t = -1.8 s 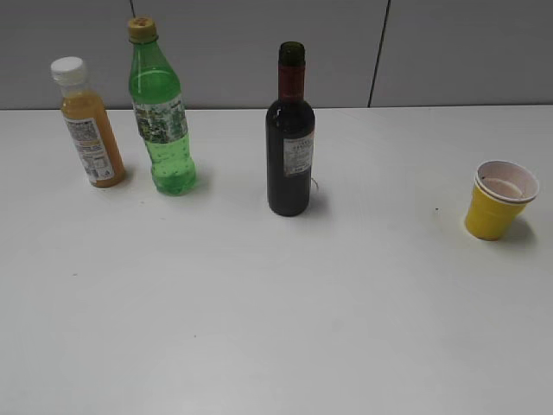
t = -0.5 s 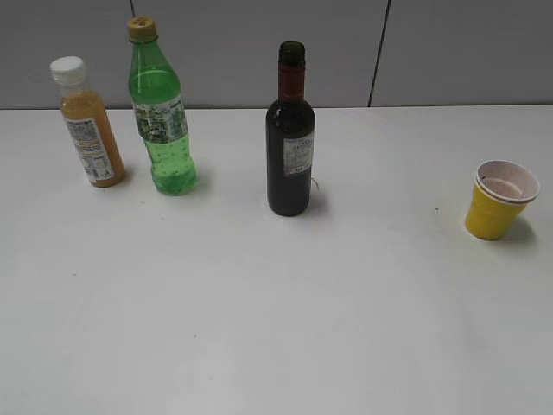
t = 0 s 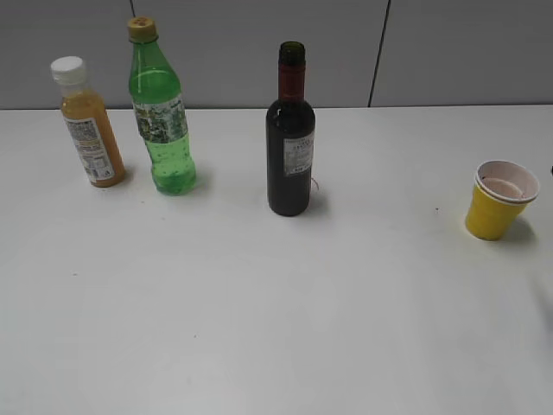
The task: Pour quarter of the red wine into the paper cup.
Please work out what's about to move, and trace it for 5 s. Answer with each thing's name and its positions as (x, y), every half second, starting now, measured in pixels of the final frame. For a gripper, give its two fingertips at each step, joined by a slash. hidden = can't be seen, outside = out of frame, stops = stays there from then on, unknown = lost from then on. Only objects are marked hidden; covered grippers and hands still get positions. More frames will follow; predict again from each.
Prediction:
yellow paper cup: (500, 199) (500, 199) (500, 199) (500, 199) (500, 199) (500, 199) (500, 198) (499, 197) (487, 195) (436, 199) (390, 209)
robot's right gripper: outside (517, 173)/outside (513, 200)/outside (490, 252)/(550, 252) (475, 236)/(530, 238) (464, 224)/(515, 226) (458, 213)/(506, 216) (457, 205)/(500, 207) (461, 206)/(495, 208) (407, 199)/(436, 188) (343, 258)/(357, 228)

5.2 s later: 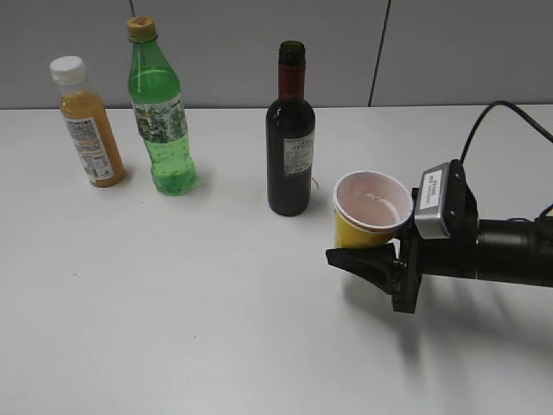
yellow paper cup: (370, 217) (279, 220) (234, 230) (233, 243) (270, 245) (265, 239) stops
robot's right gripper: (325, 250)/(336, 219) (240, 263)/(243, 229) (200, 266)/(204, 233) (208, 287)/(207, 255) (243, 289)/(242, 257) (241, 273)/(246, 233) (295, 263)/(302, 225) (420, 172)/(460, 152) (502, 102)/outside outside outside

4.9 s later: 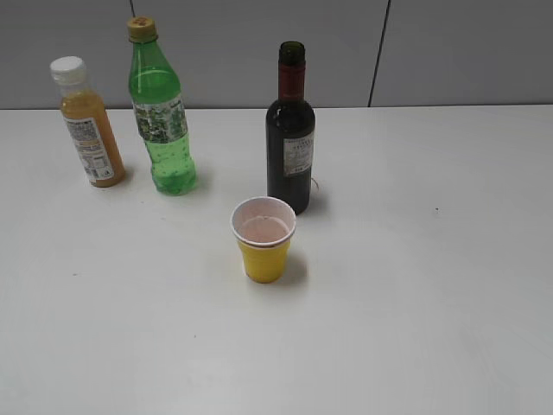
robot's left gripper: outside outside outside outside outside outside outside outside outside outside (86, 81)/(135, 106)

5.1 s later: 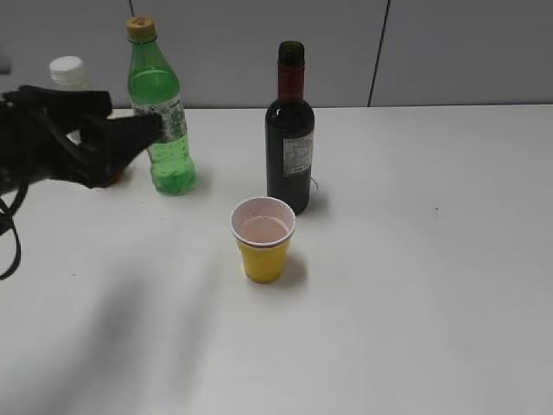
red wine bottle: (290, 137) (290, 137) (290, 137) (293, 137) (295, 136) (296, 136) (295, 134) (292, 116) (289, 94) (254, 56) (172, 59)
robot's left gripper: (110, 94)/(155, 121) (196, 112)/(225, 146) (237, 120)/(260, 154) (259, 123)/(281, 154) (295, 122)/(315, 153) (307, 127)/(325, 156) (307, 135)/(323, 160) (303, 129)/(320, 153) (303, 90)/(321, 117) (276, 45)/(300, 73) (191, 39)/(225, 68)

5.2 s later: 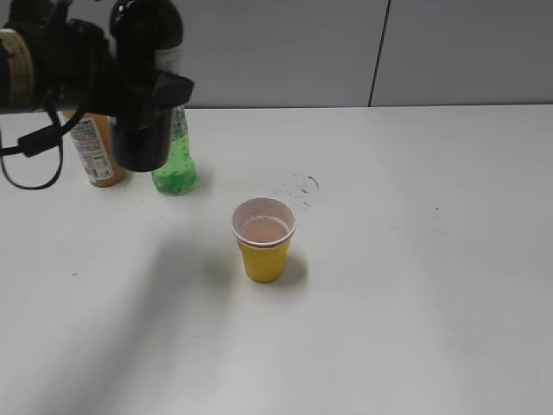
red wine bottle: (145, 61) (102, 126) (121, 165) (97, 172) (104, 166) (108, 157) (112, 149) (121, 159) (128, 167) (135, 167) (137, 164)
robot's left gripper: (143, 56)/(182, 84) (96, 117)/(138, 150) (119, 157)/(155, 192) (93, 161)/(126, 200) (105, 163)/(133, 204) (109, 138)/(135, 183) (99, 117)/(117, 164) (117, 133)/(127, 178) (129, 134)/(133, 179) (140, 135)/(141, 179) (140, 133)/(140, 177)

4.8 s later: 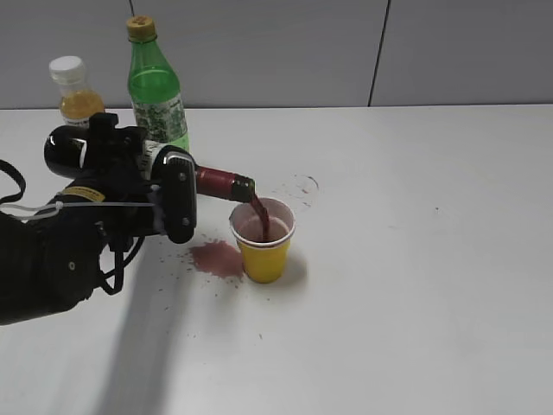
red wine bottle: (137, 164) (137, 164) (146, 167) (178, 151) (188, 91) (235, 74) (272, 83) (283, 105) (282, 119) stops
robot's left gripper: (140, 134)/(140, 178) (140, 133)/(140, 177) (142, 137)/(156, 181) (172, 127)/(203, 166) (191, 79)/(226, 111) (257, 53)/(283, 80) (283, 83)/(305, 108) (294, 113)/(314, 137) (290, 117)/(311, 140) stops

